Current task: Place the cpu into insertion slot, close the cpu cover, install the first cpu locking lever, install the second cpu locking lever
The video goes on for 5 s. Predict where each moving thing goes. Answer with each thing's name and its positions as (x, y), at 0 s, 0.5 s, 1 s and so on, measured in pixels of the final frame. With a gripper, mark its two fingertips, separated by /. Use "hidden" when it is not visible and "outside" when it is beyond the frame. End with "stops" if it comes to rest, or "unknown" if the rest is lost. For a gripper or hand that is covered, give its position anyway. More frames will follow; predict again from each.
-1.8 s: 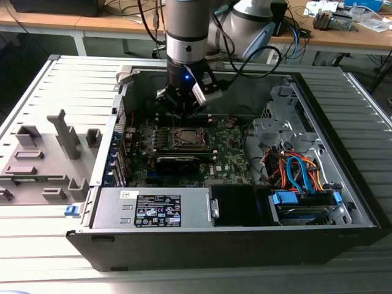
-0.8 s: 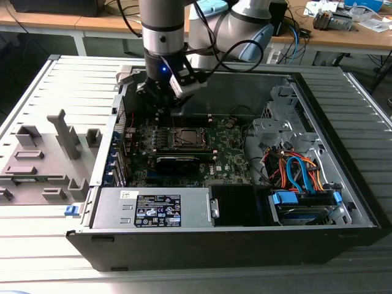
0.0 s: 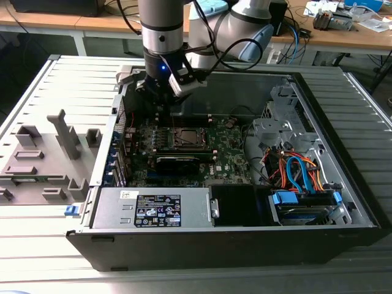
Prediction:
metal CPU locking lever: (173, 123) (173, 123) (173, 123) (173, 123) (173, 123) (179, 122) (186, 122) stops
gripper: (167, 117)/(167, 117) (168, 116)/(167, 116) (168, 114)/(167, 114) (168, 112)/(167, 112) (168, 112)/(168, 112) (172, 113)/(172, 113) (175, 113)/(175, 113) (175, 114)/(175, 114) (175, 118)/(175, 118) (176, 120)/(176, 120) (176, 122)/(176, 122)

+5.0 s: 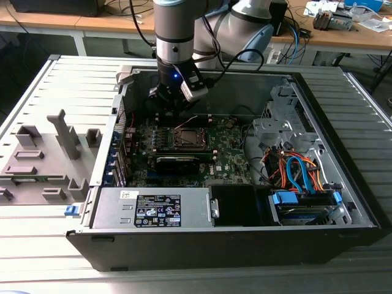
gripper: (176, 122)/(176, 122) (177, 123)/(177, 123) (178, 123)/(178, 123) (178, 123)/(178, 123) (179, 124)/(179, 124) (181, 124)/(181, 124) (183, 124)/(182, 124) (186, 124)/(185, 124) (187, 125)/(187, 125) stops

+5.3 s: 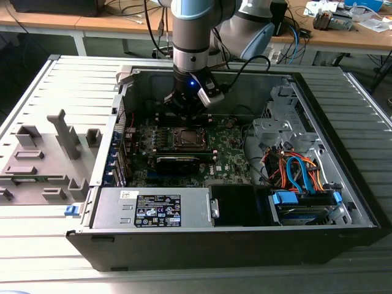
gripper: (189, 126)/(189, 126) (190, 126)/(190, 126) (193, 127)/(193, 127) (194, 127)/(194, 127) (195, 128)/(195, 128) (196, 127)/(195, 127) (196, 124)/(196, 124) (196, 122)/(196, 122) (196, 125)/(196, 125) (196, 126)/(195, 126) (196, 129)/(196, 129)

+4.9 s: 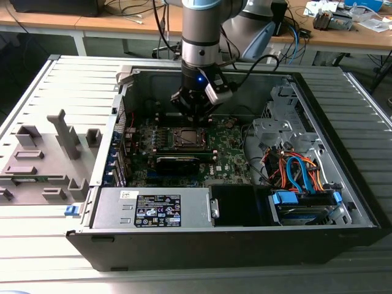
gripper: (196, 128)/(196, 128) (196, 131)/(196, 131) (196, 131)/(196, 131) (196, 131)/(196, 131) (196, 131)/(196, 131) (196, 132)/(196, 132) (196, 133)/(196, 133) (197, 134)/(197, 134) (198, 136)/(198, 136) (201, 137)/(200, 137) (202, 140)/(202, 140)

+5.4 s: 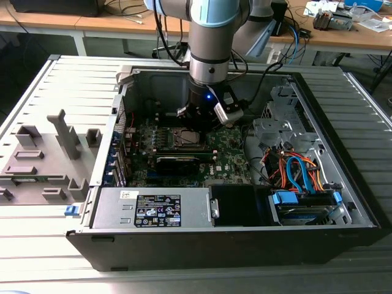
gripper: (202, 143)/(202, 143) (203, 144)/(202, 144) (202, 143)/(202, 143) (202, 144)/(202, 144) (202, 144)/(202, 144) (203, 139)/(203, 139) (203, 133)/(202, 134) (203, 133)/(202, 133) (202, 136)/(202, 136) (198, 139)/(198, 139) (193, 141)/(193, 141)

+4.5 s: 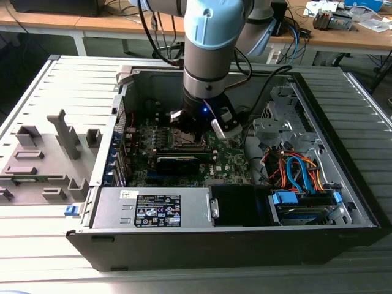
gripper: (198, 139)/(198, 139) (193, 141)/(193, 141) (191, 142)/(191, 142) (188, 143)/(188, 143) (184, 144)/(184, 144) (179, 145)/(179, 145) (176, 147)/(176, 147) (176, 148)/(175, 148) stops

